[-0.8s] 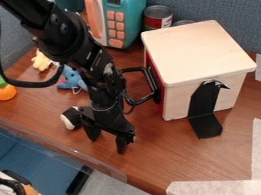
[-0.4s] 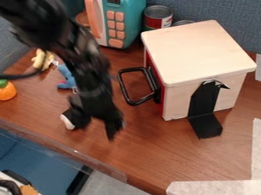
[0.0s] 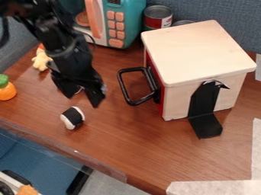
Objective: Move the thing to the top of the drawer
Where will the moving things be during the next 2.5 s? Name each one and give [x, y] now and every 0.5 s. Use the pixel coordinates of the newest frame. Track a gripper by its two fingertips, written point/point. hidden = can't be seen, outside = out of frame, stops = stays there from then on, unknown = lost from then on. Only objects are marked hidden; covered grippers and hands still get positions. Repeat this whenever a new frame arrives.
black and white toy sushi roll: [73, 118] [73, 118] [71, 116] [77, 102] [113, 49] [167, 36]
black robot gripper: [69, 98]/[95, 107] [65, 105]/[89, 117] [63, 109]/[81, 121] [71, 99]/[83, 108] [106, 43]/[122, 51] [159, 31]/[177, 39]

